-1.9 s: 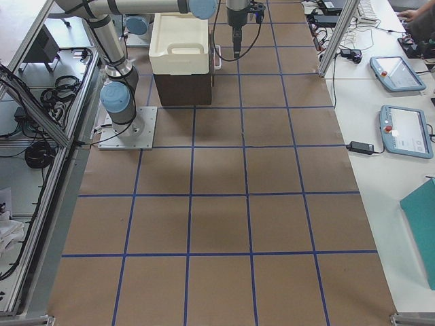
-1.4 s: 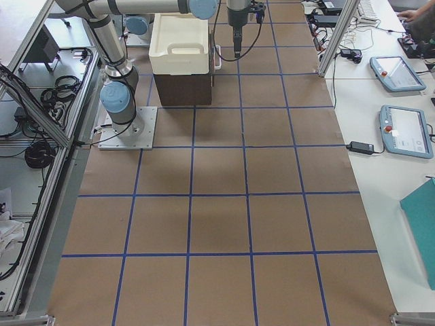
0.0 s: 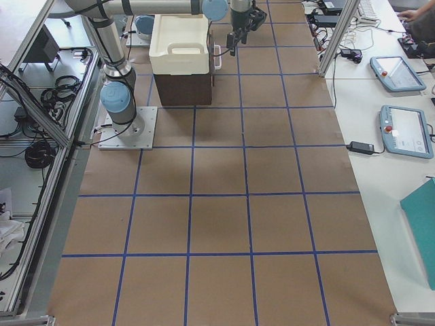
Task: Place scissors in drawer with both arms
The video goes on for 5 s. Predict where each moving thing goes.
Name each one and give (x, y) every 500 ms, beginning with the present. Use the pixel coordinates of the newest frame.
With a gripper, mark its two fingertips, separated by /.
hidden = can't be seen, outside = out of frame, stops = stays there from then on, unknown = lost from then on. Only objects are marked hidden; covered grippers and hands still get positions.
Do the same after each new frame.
robot's left gripper: (244, 11)/(238, 18) (250, 10)/(239, 14) (255, 6)/(243, 6) (258, 8)/(246, 8) (259, 11)/(247, 11) (259, 12)/(247, 12) (258, 13)/(247, 13) (257, 13)/(247, 13) (254, 14)/(250, 14) (255, 13)/(251, 13) (256, 10)/(252, 10)
robot's right gripper: (243, 45)/(233, 56) (242, 44)/(230, 52) (241, 46)/(227, 52) (239, 50)/(224, 54) (237, 53)/(222, 55) (235, 54)/(220, 55) (233, 55)/(218, 56) (231, 57)/(216, 56) (230, 59)/(216, 58) stops

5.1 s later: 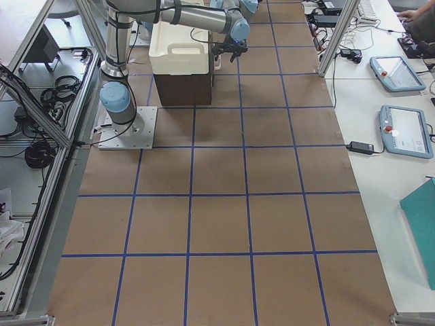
wooden drawer with white handle: (198, 60) (199, 60) (200, 60) (202, 60) (203, 60) (205, 60) (207, 60) (209, 60) (211, 60) (212, 60) (214, 60)
robot's left gripper: (256, 9)/(252, 9) (258, 2)/(254, 3) outside outside outside outside stops
robot's right gripper: (230, 62)/(215, 61) (230, 63)/(215, 62) (233, 62)/(219, 61) (237, 60)/(222, 60) (238, 61)/(224, 61) (241, 60)/(227, 61) (242, 59)/(228, 60) (244, 59)/(229, 61) (245, 59)/(231, 61) (247, 58)/(233, 60) (249, 59)/(235, 61)

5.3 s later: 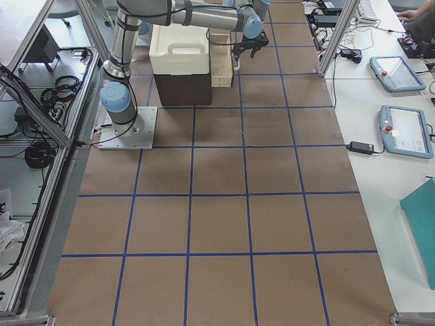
wooden drawer with white handle: (215, 60) (217, 60) (219, 61) (221, 61) (223, 61) (224, 61) (226, 61) stops
robot's right gripper: (251, 58)/(237, 61) (252, 58)/(238, 61) (254, 59)/(240, 62) (256, 59)/(242, 62) (257, 59)/(244, 63) (258, 59)/(245, 63) (260, 59)/(246, 63) (261, 59)/(248, 63) (263, 59)/(249, 63) (261, 51)/(247, 56) (263, 42)/(254, 51)

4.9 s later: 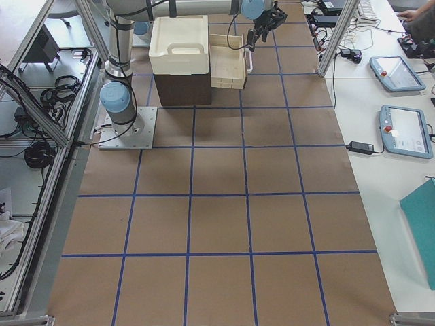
orange-handled scissors: hidden hidden hidden (235, 42) (233, 44) (230, 48) (227, 51) (226, 56) (226, 59) stops
robot's left gripper: outside (239, 0)/(233, 0) (239, 16)/(234, 16) (239, 37)/(233, 37) (236, 47)/(230, 47) (233, 49)/(227, 49) (229, 52)/(224, 52) (228, 53)/(223, 53) (233, 52)/(218, 51) (236, 48)/(219, 47) (248, 27)/(232, 31)
robot's right gripper: (263, 43)/(251, 51) (263, 42)/(259, 54) (253, 43)/(255, 56) (248, 41)/(249, 54) (246, 38)/(246, 51) (245, 38)/(246, 51) (242, 38)/(242, 51) stops

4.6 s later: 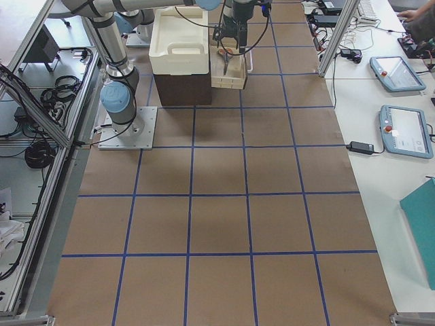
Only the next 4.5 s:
robot's left gripper: (237, 46)/(220, 45) (249, 23)/(233, 28) outside/(241, 6) outside outside stops

